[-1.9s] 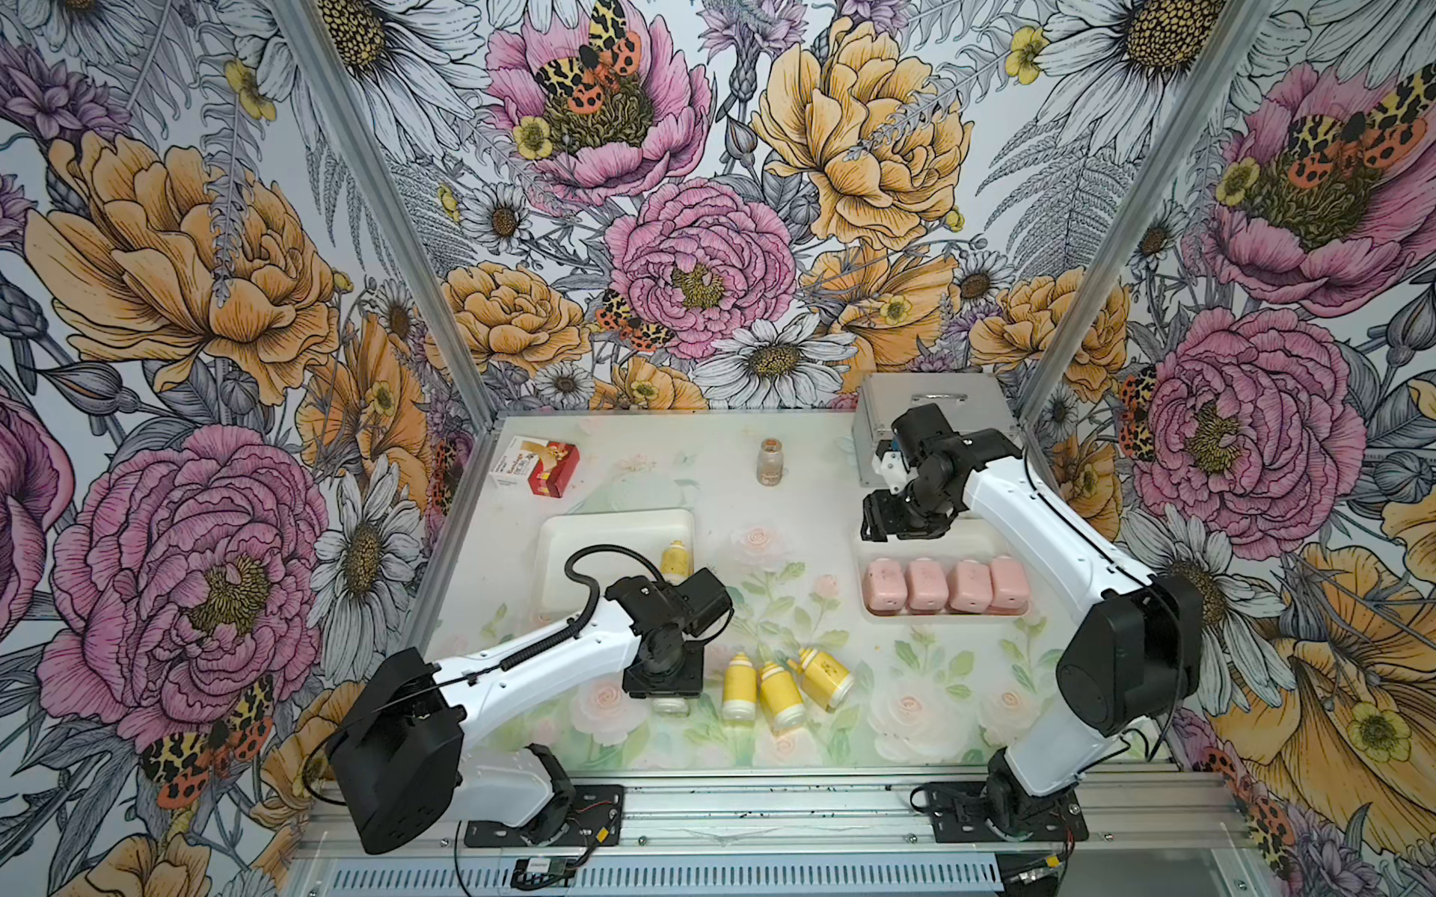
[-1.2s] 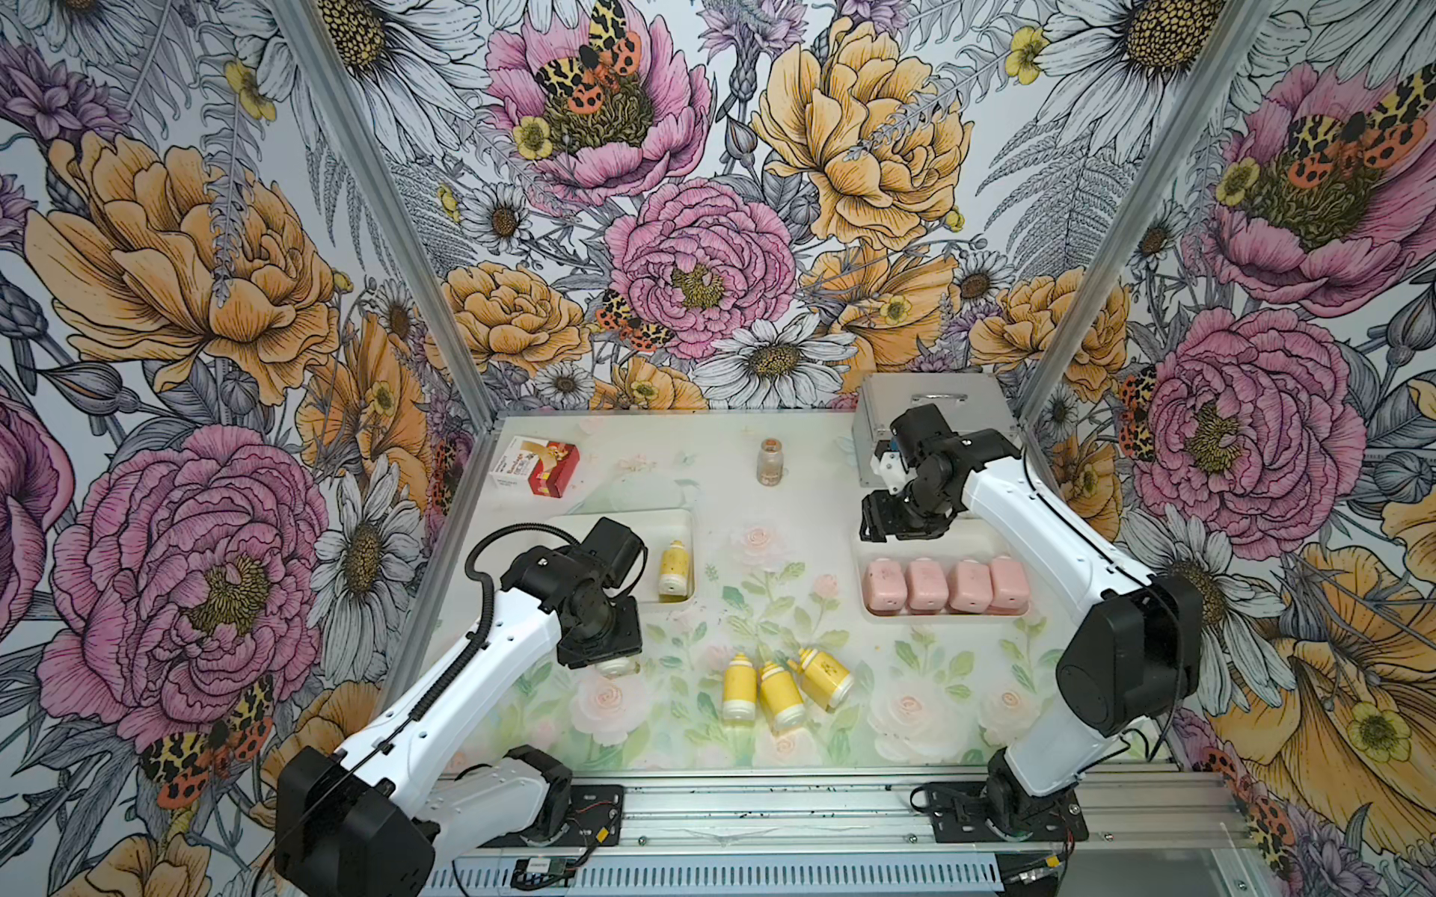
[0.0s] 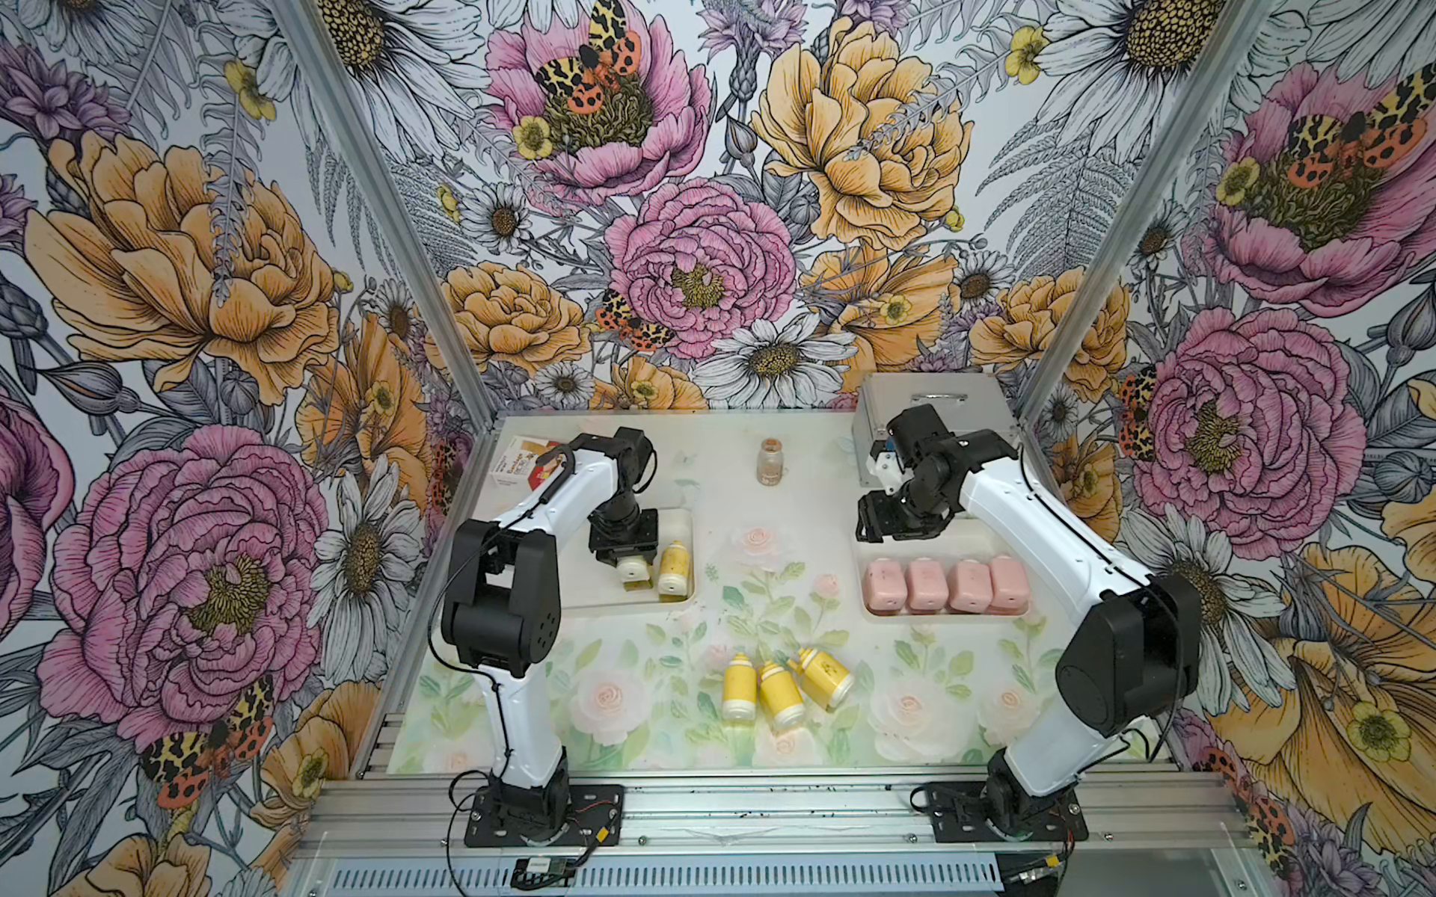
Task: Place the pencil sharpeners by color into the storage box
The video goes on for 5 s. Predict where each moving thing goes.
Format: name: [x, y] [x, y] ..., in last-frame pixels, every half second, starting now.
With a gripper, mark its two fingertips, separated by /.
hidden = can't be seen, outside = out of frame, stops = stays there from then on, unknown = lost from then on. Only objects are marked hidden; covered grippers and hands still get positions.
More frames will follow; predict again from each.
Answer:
robot's left gripper: [623, 565]/[650, 562] [626, 572]/[653, 569] [627, 575]/[654, 571] [628, 575]/[655, 571] [628, 580]/[654, 577] [628, 580]/[655, 577] [627, 580]/[657, 576] [629, 573]/[659, 568] [622, 543]/[655, 536] [654, 590]/[690, 586] [683, 655]/[722, 653]

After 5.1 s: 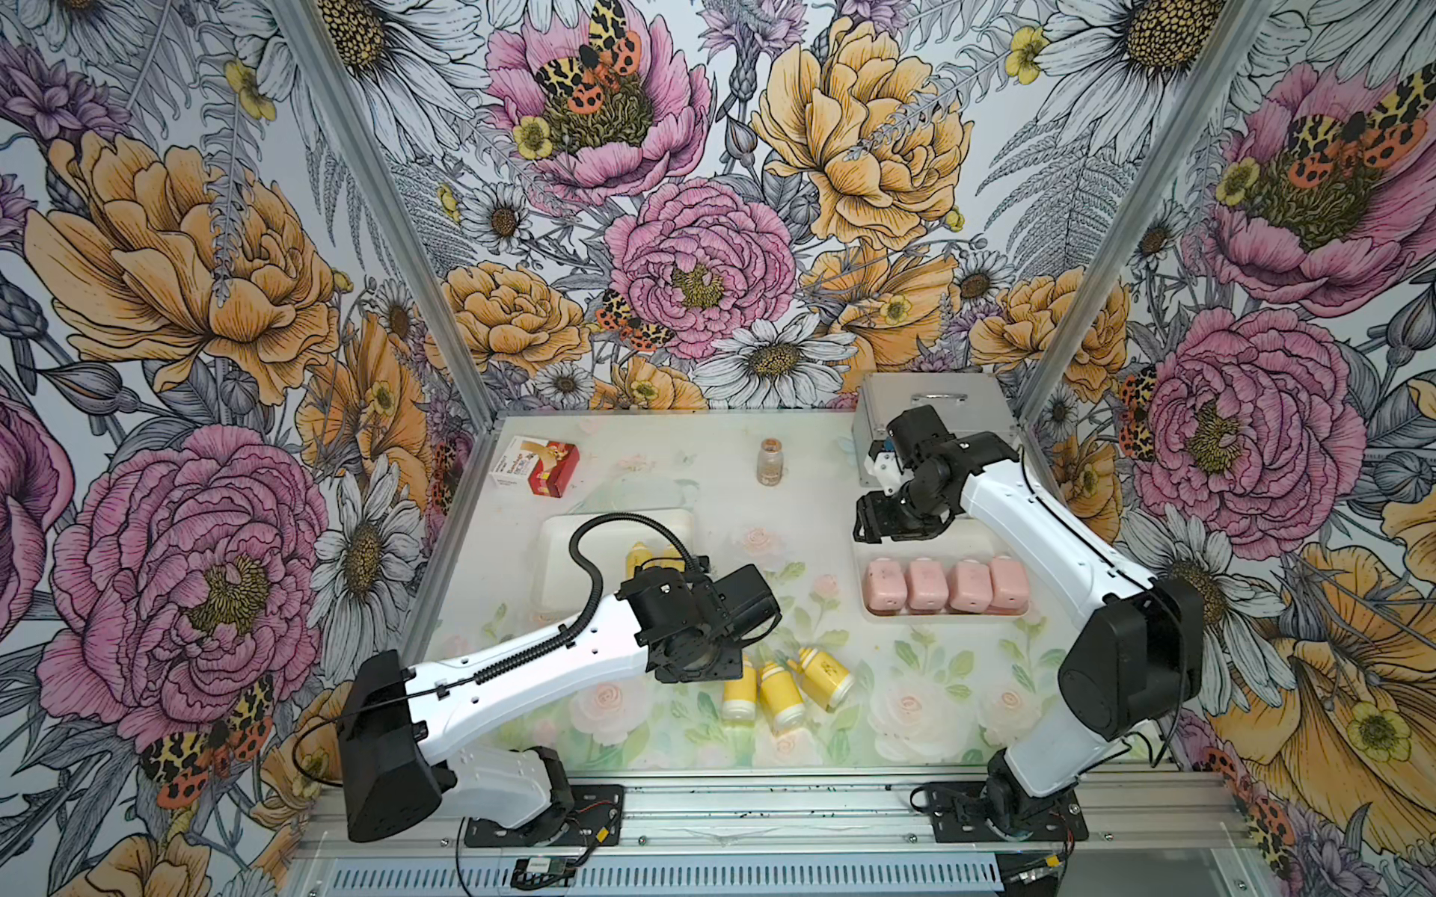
yellow pencil sharpener: [738, 688] [738, 688] [738, 688] [738, 688] [738, 688] [738, 690] [735, 693] [716, 701] [662, 656] [609, 599] [591, 571]
robot's left gripper: [689, 661]/[729, 659] [724, 671]/[763, 672] [728, 677]/[768, 677] [721, 689]/[760, 689] [719, 691]/[756, 691] [723, 693]/[755, 695] [722, 694]/[753, 695] [702, 702]/[733, 701] [669, 675]/[701, 668] [575, 587]/[607, 574] [575, 564]/[605, 557]

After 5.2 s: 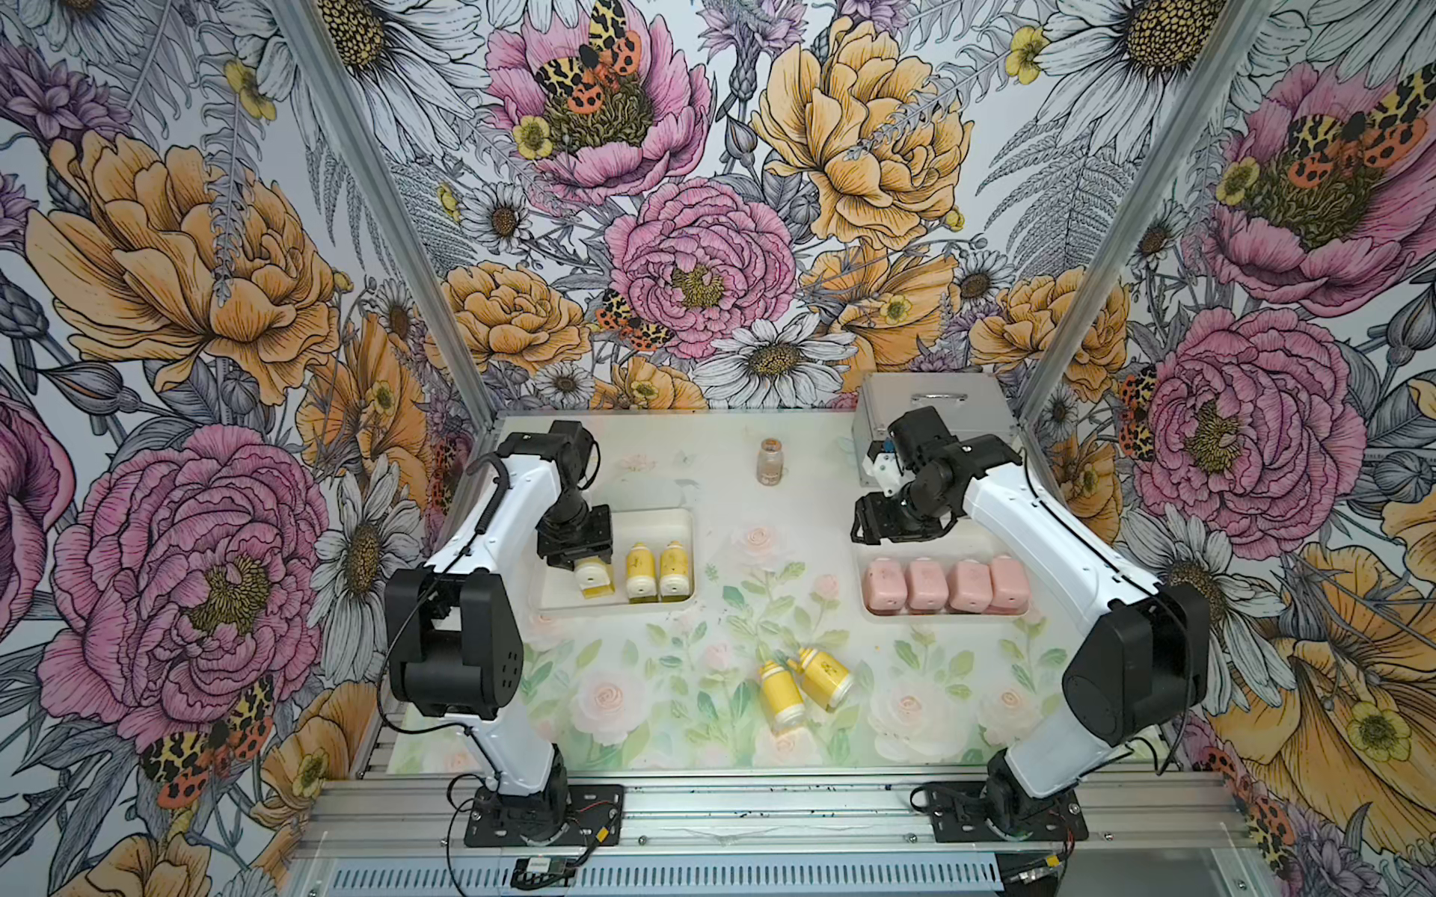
robot's left gripper: [578, 567]/[608, 561] [585, 572]/[614, 567] [594, 574]/[621, 570] [595, 574]/[622, 570] [595, 577]/[623, 573] [596, 582]/[623, 577] [596, 581]/[623, 577] [595, 580]/[625, 575] [591, 569]/[623, 563] [605, 546]/[641, 538] [701, 658]/[742, 655]

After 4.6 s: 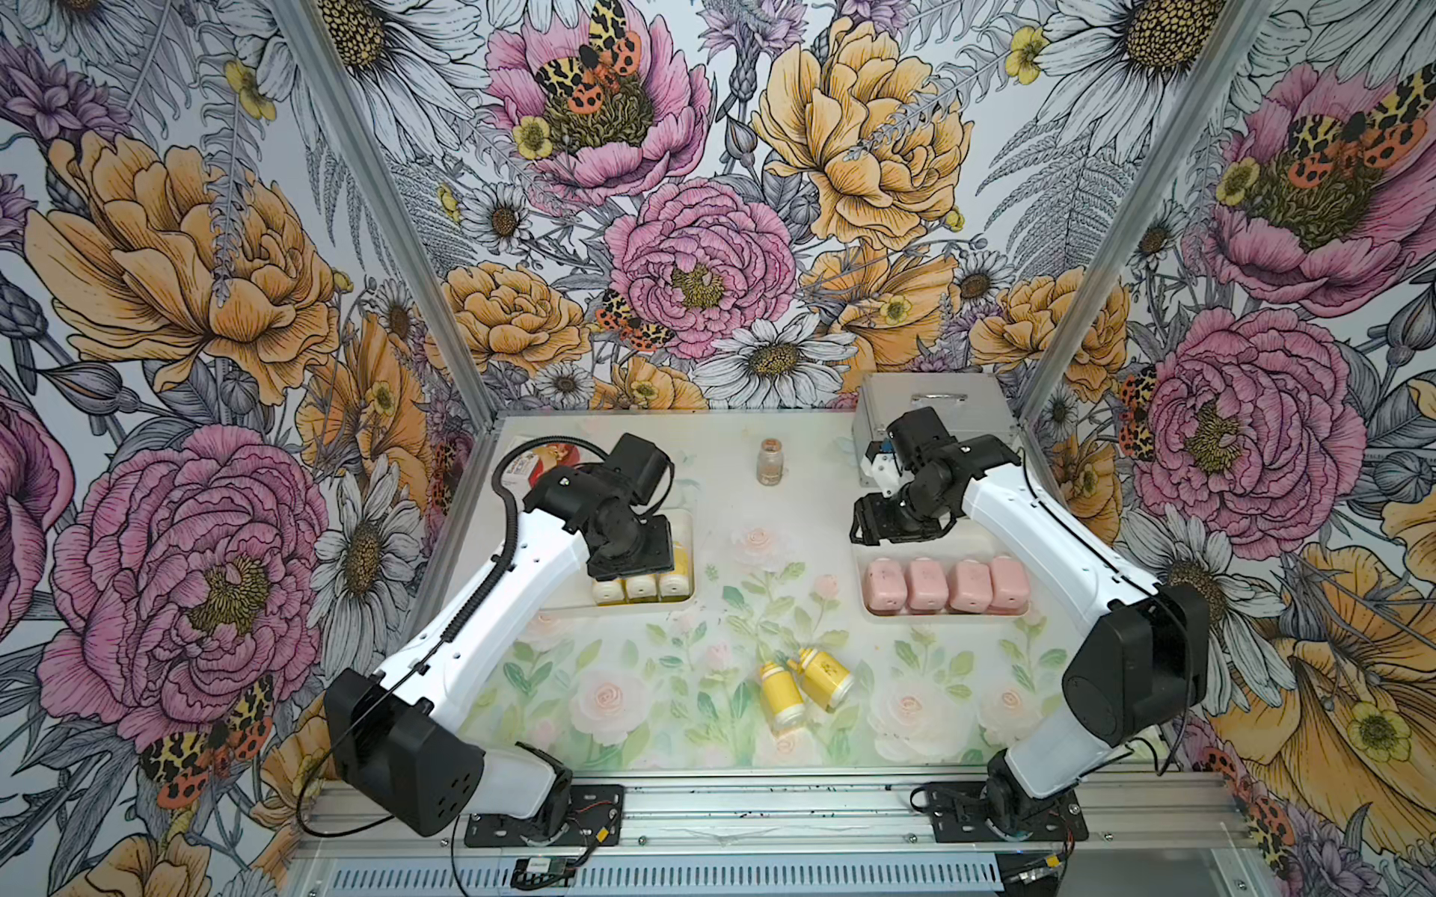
yellow pencil sharpener: [781, 697] [781, 697] [781, 697] [780, 698] [780, 700] [779, 701] [779, 702] hidden hidden hidden [570, 570]
robot's left gripper: [628, 566]/[665, 560] [718, 671]/[759, 667] [770, 686]/[811, 680] [771, 697]/[811, 690] [764, 708]/[801, 702] [764, 711]/[795, 705] [754, 712]/[786, 705] [708, 705]/[739, 696] [649, 666]/[681, 654] [597, 612]/[629, 601] [560, 573]/[591, 565]
robot's right gripper: [852, 539]/[886, 536] [855, 537]/[889, 534] [880, 523]/[916, 524] [883, 525]/[919, 525] [883, 526]/[919, 527] [883, 526]/[919, 527] [883, 526]/[919, 527] [881, 527]/[916, 528] [876, 527]/[912, 528] stops

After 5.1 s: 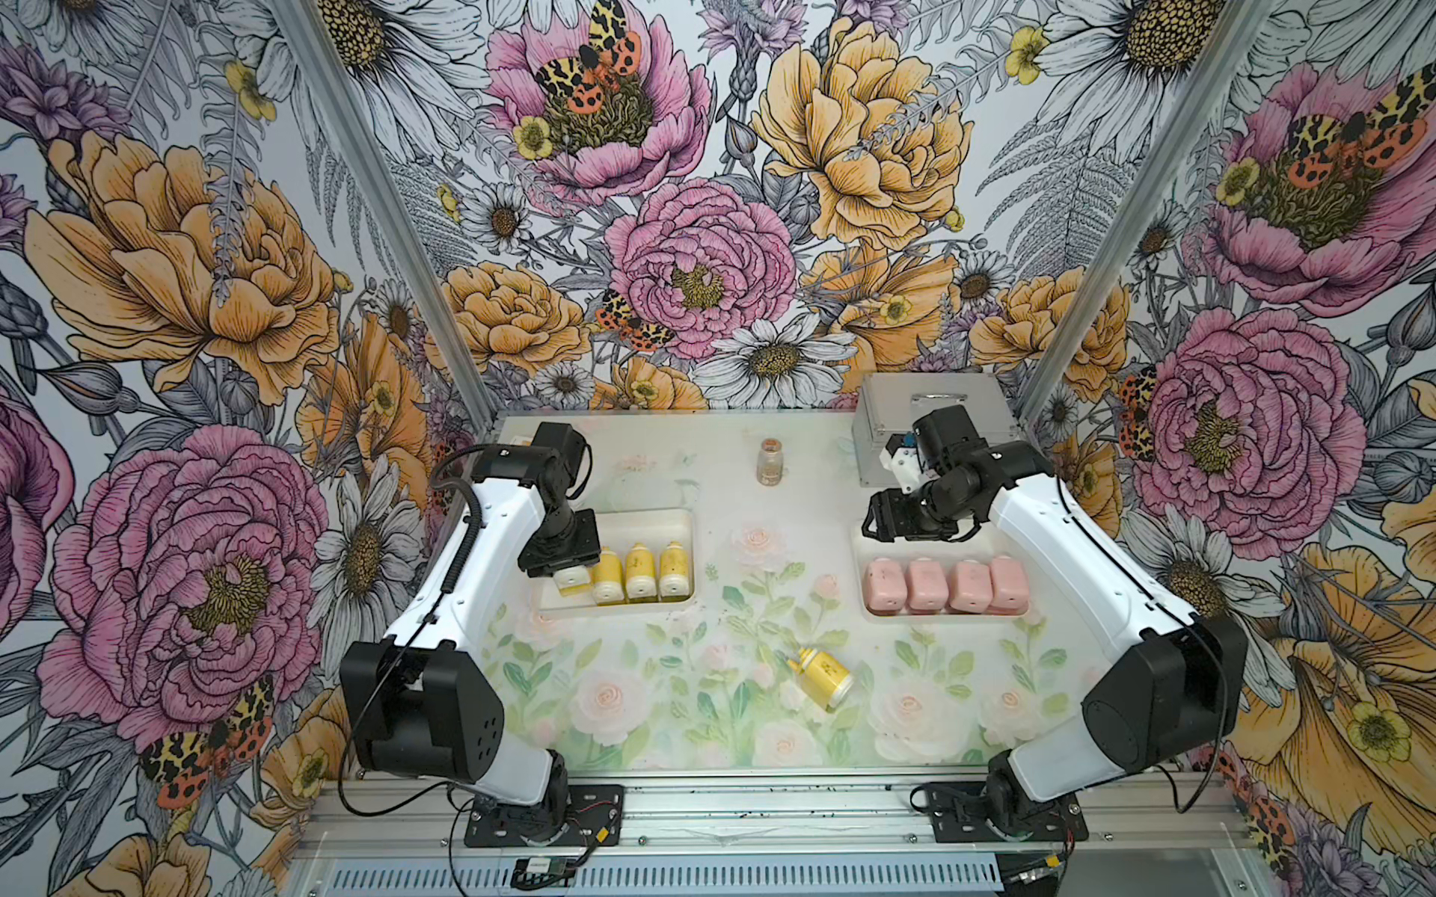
robot's right gripper: [864, 531]/[899, 530] [855, 530]/[889, 528] [849, 529]/[883, 527] [847, 528]/[881, 525] [845, 528]/[879, 526] stops

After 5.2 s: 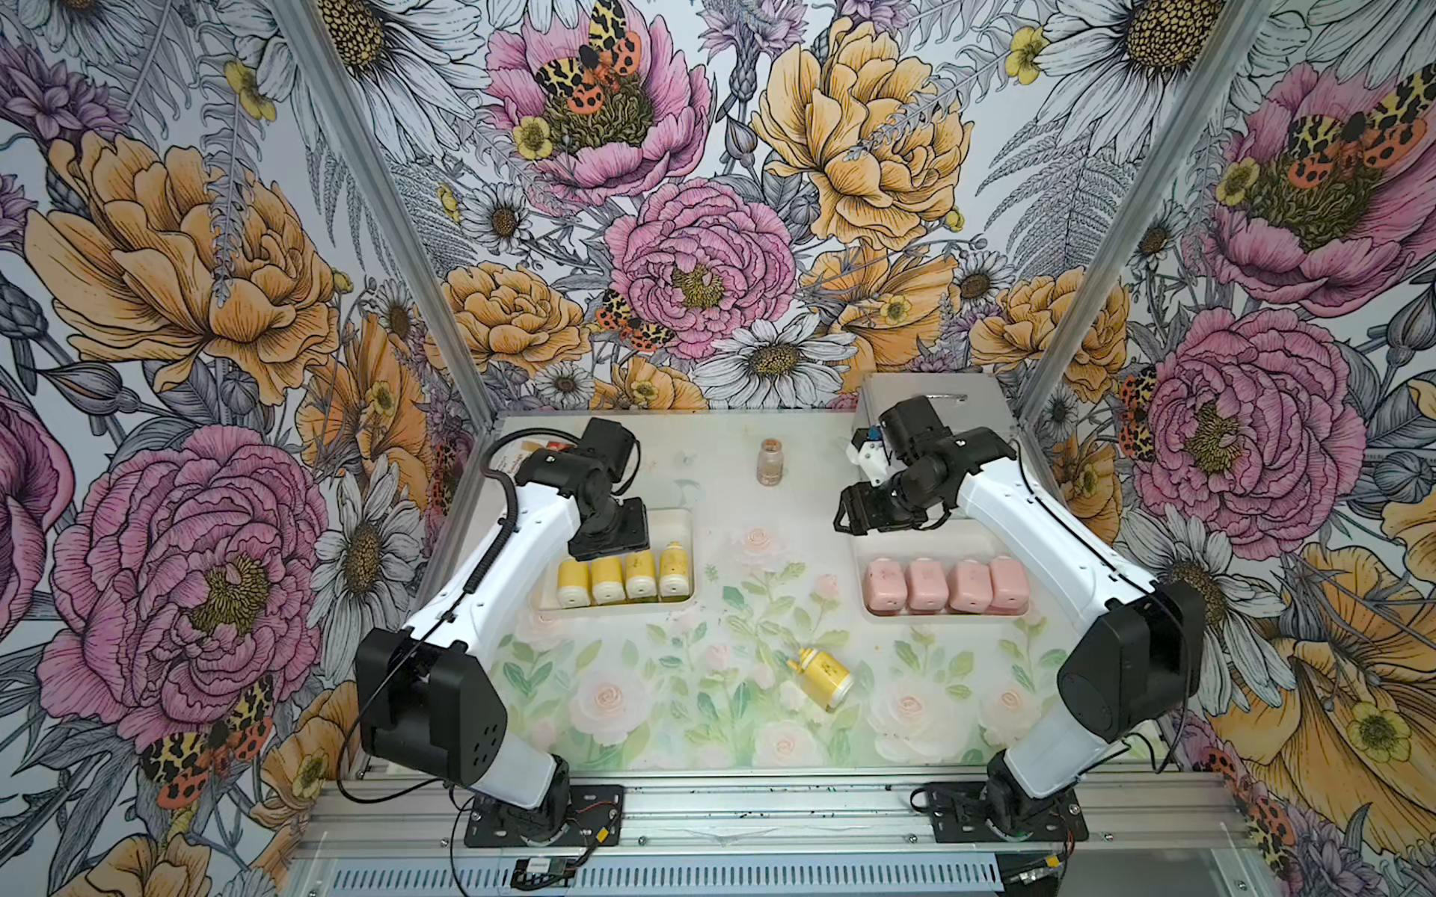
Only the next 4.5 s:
robot's left gripper: [606, 549]/[642, 543] [710, 632]/[751, 627] [765, 667]/[809, 653] [802, 670]/[848, 651] [811, 671]/[858, 650] [813, 676]/[859, 654] [813, 684]/[855, 663] [810, 688]/[848, 671] [813, 687]/[842, 676] [793, 690]/[822, 680]
robot's right gripper: [836, 526]/[869, 523] [864, 520]/[899, 520] [899, 519]/[938, 522] [910, 518]/[950, 523] stops

